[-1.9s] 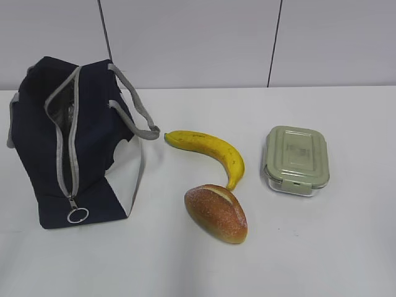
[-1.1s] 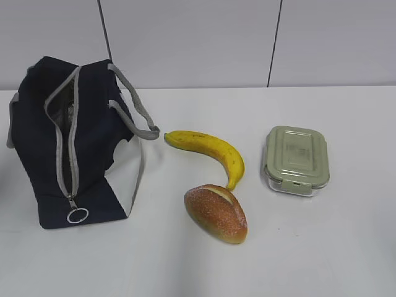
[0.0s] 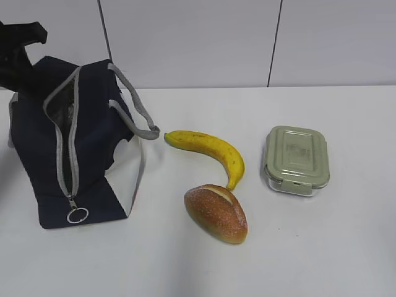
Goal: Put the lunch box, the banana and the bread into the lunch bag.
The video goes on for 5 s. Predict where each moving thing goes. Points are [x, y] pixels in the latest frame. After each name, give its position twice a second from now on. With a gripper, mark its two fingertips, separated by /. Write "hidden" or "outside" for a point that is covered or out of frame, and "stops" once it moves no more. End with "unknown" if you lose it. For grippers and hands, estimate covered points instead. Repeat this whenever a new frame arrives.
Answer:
robot's left gripper: [28, 88]/[36, 85] [31, 87]/[31, 87] [43, 88]/[43, 88] [45, 88]/[45, 88] [48, 87]/[48, 87] [50, 90]/[50, 90] stops
robot's right gripper: outside outside outside outside outside outside [384, 146]/outside [325, 135]/[350, 142] [323, 143]/[347, 156] [307, 163]/[324, 175] [302, 161]/[312, 170]

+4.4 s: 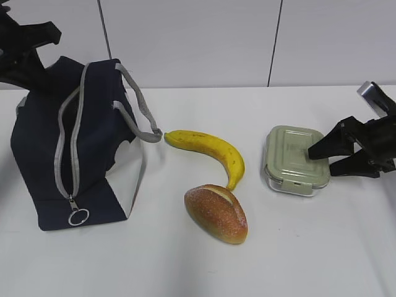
navy lunch bag: [82, 144] [82, 144] [83, 143] [92, 137] [101, 131] [102, 130] [106, 131] [105, 131] [104, 132] [104, 136] [102, 140]
lunch box with green lid: [296, 161] [290, 161] [289, 158] [282, 109] [218, 43] [146, 56] [148, 93] [124, 110] [107, 128] [102, 145] [100, 151]
robot's left gripper: [51, 90]/[51, 90] [51, 90]/[51, 90] [52, 89]/[52, 89] [64, 80]/[64, 80] [76, 69]/[76, 69] [79, 67]/[79, 67] [80, 67]/[80, 67] [80, 69]/[80, 69] [75, 71]/[75, 71] [69, 79]/[69, 79] [72, 85]/[72, 85]
robot's right gripper: [310, 160]/[329, 173] [302, 161]/[312, 170] [301, 160]/[310, 168] [296, 111]/[305, 121] [233, 35]/[243, 51] [164, 39]/[179, 55] [162, 83]/[179, 91] [122, 99]/[143, 102] [98, 120]/[120, 122] [85, 134]/[107, 137] [100, 130]/[126, 130]

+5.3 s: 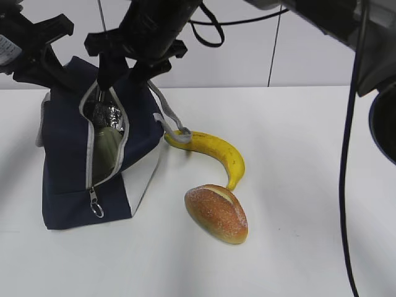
navy lunch bag: [101, 143] [98, 146] [95, 148] [91, 149] [89, 149] [89, 149] [88, 149] [91, 147] [97, 143] [102, 139] [105, 138]
lunch box with green lid: [99, 155] [96, 157] [93, 158] [89, 159] [86, 159] [86, 159] [85, 159] [88, 158] [94, 156] [99, 154] [103, 153]
yellow banana: [210, 153] [210, 153] [210, 153] [210, 153] [210, 153] [211, 152] [217, 147] [229, 114] [217, 56] [178, 46] [153, 86]
robot's left gripper: [71, 86]/[71, 86] [67, 92]/[67, 92] [62, 96]/[62, 96] [57, 103]/[57, 103] [56, 103]/[56, 103] [56, 104]/[56, 104] [56, 104]/[56, 104] [57, 102]/[57, 102] [70, 88]/[70, 88] [77, 82]/[77, 82] [79, 80]/[79, 80]
robot's right gripper: [104, 85]/[130, 82] [181, 62]/[204, 51] [214, 113]/[230, 96] [203, 141]/[218, 120] [213, 147]/[227, 126] [211, 152]/[222, 137] [214, 152]/[221, 142] [243, 116]/[251, 107] [220, 50]/[233, 47] [168, 41]/[184, 45] [127, 103]/[143, 105]

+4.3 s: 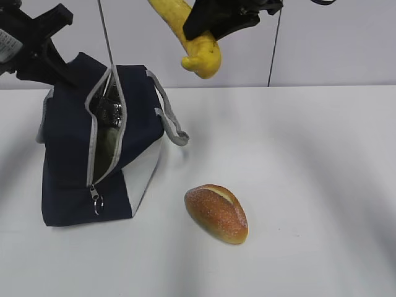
yellow banana: [187, 32] [162, 71] [137, 111] [129, 116] [121, 122] [116, 125] stops
brown bread roll: [216, 213] [216, 213] [216, 213] [216, 213] [216, 213] [216, 213] [216, 213] [216, 213] [216, 213] [225, 193] [220, 137]
robot's right gripper: [188, 36]/[203, 39] [132, 87]/[148, 89] [140, 113]/[156, 114] [124, 111]/[148, 111] [144, 72]/[168, 67] [179, 82]/[202, 73] [234, 184]/[255, 168] [226, 206]/[252, 181] [211, 227]/[235, 202] [213, 219]/[228, 202] [225, 143]/[243, 128]

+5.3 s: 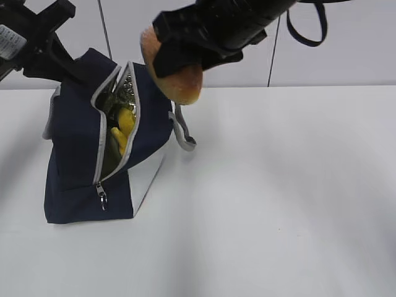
navy lunch bag: [106, 137] [108, 135] [109, 133] [110, 132] [110, 132] [125, 128] [157, 119] [185, 113] [188, 118] [192, 124] [194, 126]
lunch box with green lid: [104, 154] [105, 153] [107, 152] [108, 152] [108, 152] [123, 149] [157, 142] [185, 137] [188, 142] [192, 147] [193, 149]
yellow banana: [121, 124] [122, 129] [124, 132] [126, 132] [126, 132] [138, 128] [168, 120] [191, 115] [193, 119] [194, 124] [195, 125]
brown bread roll: [171, 66] [140, 90] [118, 106] [114, 108] [113, 108] [113, 108] hidden hidden hidden [184, 103] [186, 103]
robot's left gripper: [84, 80]/[84, 80] [87, 75]/[87, 75] [86, 73]/[86, 73] [87, 72]/[87, 72] [87, 72]/[87, 72] [87, 72]/[87, 72] [109, 50]/[109, 50] [145, 54]/[145, 54] [146, 60]/[146, 60] [145, 63]/[147, 60] [128, 72]/[145, 50]
robot's right gripper: [160, 71]/[184, 69] [114, 92]/[138, 95] [109, 102]/[143, 99] [141, 77]/[170, 76] [161, 95]/[183, 95] [165, 111]/[167, 111] [180, 75]/[180, 75] [214, 64]/[215, 64] [217, 68]/[217, 68] [221, 77]/[225, 75] [217, 49]/[241, 41]

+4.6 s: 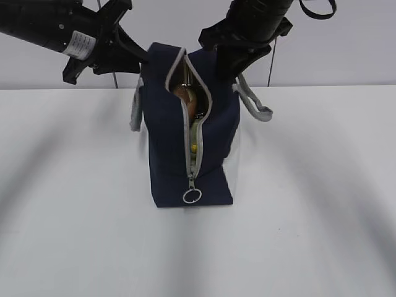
robot's left gripper: [143, 66]/[149, 58] [119, 66]/[136, 44] [89, 63]/[109, 41] [74, 52]/[94, 32] [69, 57]/[89, 40] [70, 57]/[89, 40] [67, 59]/[86, 43] [67, 59]/[86, 43] [67, 58]/[86, 42] [67, 53]/[87, 38] [65, 54]/[85, 40]
robot's right gripper: [219, 77]/[229, 74] [219, 31]/[244, 24] outside [239, 78]/[254, 65] [252, 121]/[269, 110] [244, 129]/[260, 119] [240, 129]/[255, 114] [200, 169]/[210, 150] [230, 152]/[242, 136] [260, 137]/[275, 124] [221, 147]/[235, 130]

